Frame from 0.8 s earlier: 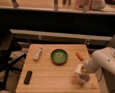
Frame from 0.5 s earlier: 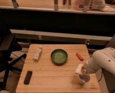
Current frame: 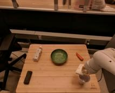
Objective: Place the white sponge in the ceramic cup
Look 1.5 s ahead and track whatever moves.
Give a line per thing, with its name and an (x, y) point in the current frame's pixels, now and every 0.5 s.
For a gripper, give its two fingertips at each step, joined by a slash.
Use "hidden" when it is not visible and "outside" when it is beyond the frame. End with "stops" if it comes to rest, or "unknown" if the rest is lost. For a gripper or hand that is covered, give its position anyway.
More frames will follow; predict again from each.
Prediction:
white sponge: (80, 69) (81, 69) (82, 69) (82, 69)
robot's right gripper: (85, 72)/(84, 72) (86, 73)/(84, 71) (87, 74)/(84, 71) (89, 76)/(83, 68)

